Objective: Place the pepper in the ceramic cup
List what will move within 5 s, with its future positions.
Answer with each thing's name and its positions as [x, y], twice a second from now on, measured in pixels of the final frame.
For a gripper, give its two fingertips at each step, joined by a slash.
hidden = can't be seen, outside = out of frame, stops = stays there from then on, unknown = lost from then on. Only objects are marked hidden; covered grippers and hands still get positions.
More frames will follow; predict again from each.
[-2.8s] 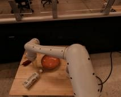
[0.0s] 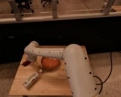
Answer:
robot's right gripper: [36, 68]/[26, 61] [35, 68]/[26, 62] [35, 68]/[26, 62] [35, 68]/[26, 61] [35, 67]/[27, 60] [34, 66]/[26, 59] [32, 67]/[24, 59] [31, 67]/[25, 58] [30, 67]/[25, 57] [29, 67]/[25, 58] [28, 65]/[26, 61]

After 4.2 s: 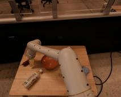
dark red pepper: [27, 63] [27, 63] [27, 63] [27, 63] [26, 63] [26, 61] [25, 60] [25, 59] [25, 58] [27, 58] [28, 57]
robot's right gripper: [30, 67]/[25, 58] [29, 66]/[25, 59] [27, 64]/[27, 62] [27, 63]/[27, 63] [25, 63]/[25, 62] [25, 61]/[25, 61] [25, 60]/[24, 59] [24, 59]/[23, 58] [23, 59]/[23, 58] [22, 59]/[22, 58] [22, 58]/[21, 58]

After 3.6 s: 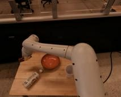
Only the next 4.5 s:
dark red pepper: [24, 59] [26, 58] [27, 58] [28, 57] [29, 56] [31, 56] [32, 55] [33, 55] [34, 54] [35, 54]
robot's right gripper: [24, 59]/[23, 58] [23, 59]/[22, 58] [22, 58]/[22, 58] [22, 58]/[21, 58] [23, 57]/[23, 57] [25, 57]/[24, 56] [27, 56]/[27, 55] [31, 55]/[30, 54] [35, 54]/[34, 53] [38, 54]/[38, 53]

